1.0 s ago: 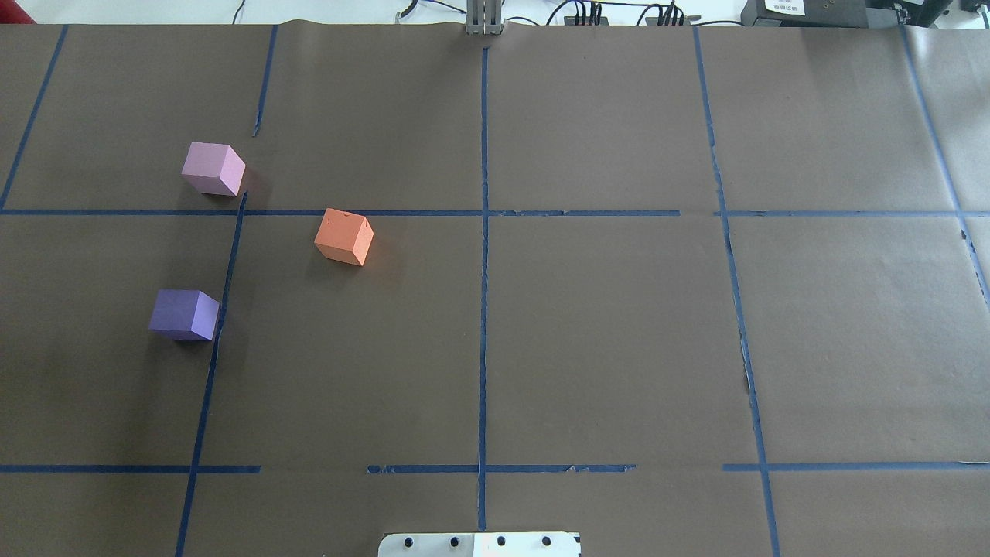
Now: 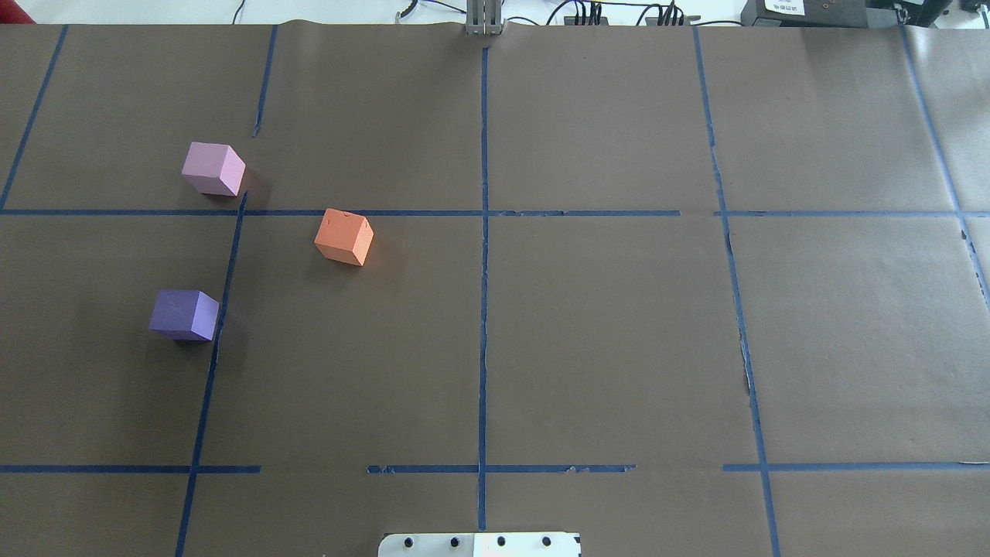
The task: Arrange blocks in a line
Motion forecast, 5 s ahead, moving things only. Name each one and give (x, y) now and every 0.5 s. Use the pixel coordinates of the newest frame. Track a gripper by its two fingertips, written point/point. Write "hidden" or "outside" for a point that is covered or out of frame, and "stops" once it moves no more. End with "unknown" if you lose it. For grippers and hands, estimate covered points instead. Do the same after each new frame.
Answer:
orange block: (343, 237) (343, 237) (343, 237) (343, 237) (343, 237) (320, 226) (289, 213) (217, 216) (192, 221) stops
robot's left gripper: outside (78, 146)/(127, 161) (271, 187)/(322, 199) (310, 223)/(360, 235) (315, 247)/(366, 257) (321, 254)/(363, 261) (287, 235)/(317, 239) (186, 234)/(218, 236) (172, 242)/(207, 243) (154, 234)/(208, 237) (79, 159)/(141, 160)

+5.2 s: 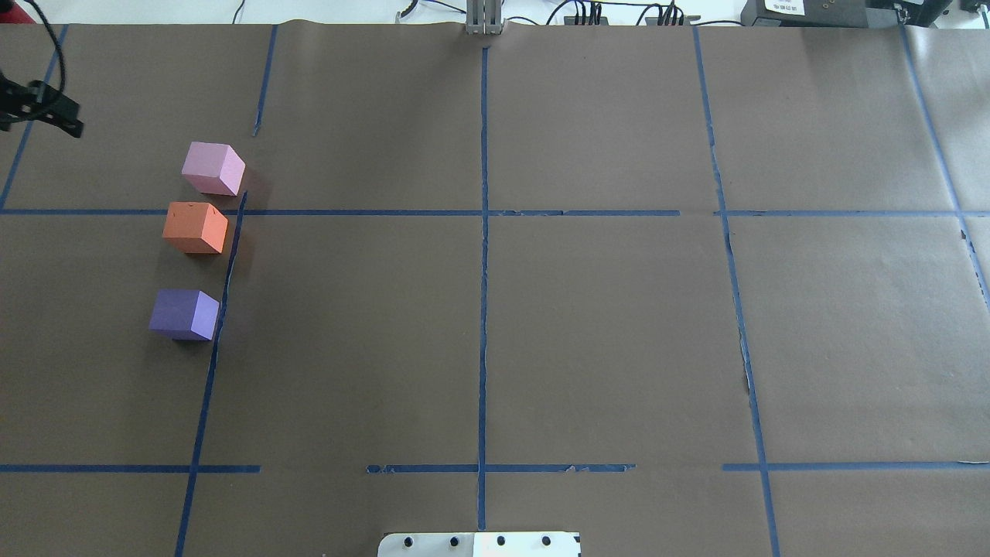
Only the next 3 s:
robot's left gripper: (10, 126)/(76, 133) outside outside outside outside outside outside

